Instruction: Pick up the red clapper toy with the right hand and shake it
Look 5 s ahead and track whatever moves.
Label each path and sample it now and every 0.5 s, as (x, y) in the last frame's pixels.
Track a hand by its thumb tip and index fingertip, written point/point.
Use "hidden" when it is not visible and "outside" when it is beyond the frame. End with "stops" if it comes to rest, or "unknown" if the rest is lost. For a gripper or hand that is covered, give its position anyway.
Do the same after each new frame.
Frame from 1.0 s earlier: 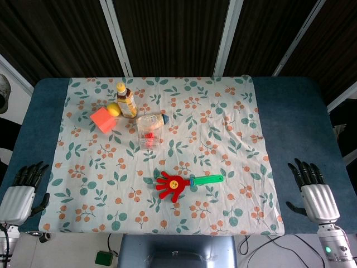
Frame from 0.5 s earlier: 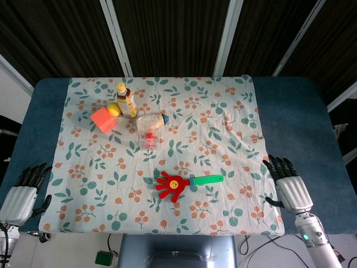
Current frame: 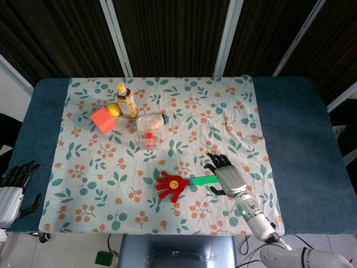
red hand-shaped clapper toy with green handle: (186, 184) (186, 184) (186, 184) (186, 184) (185, 184) (185, 183) (183, 181) (181, 179) (182, 172) (177, 179) (184, 173)
right robot hand: (211, 188)/(204, 167) (199, 186)/(195, 175) (199, 186)/(197, 177) (199, 186)/(196, 177) (198, 186)/(196, 177) (198, 186)/(195, 177) (196, 184)/(194, 175) (193, 183)/(192, 174) (195, 181)/(194, 171) (191, 186)/(190, 177) (198, 182)/(198, 171)

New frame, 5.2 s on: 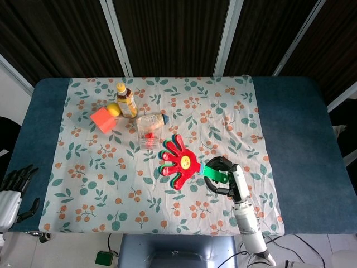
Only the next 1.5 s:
red hand-shaped clapper toy with green handle: (191, 165) (177, 178) (180, 180) (194, 177)
right robot hand: (205, 177)/(205, 166) (192, 185)/(191, 174) (196, 185)/(195, 173) (210, 180)/(209, 161)

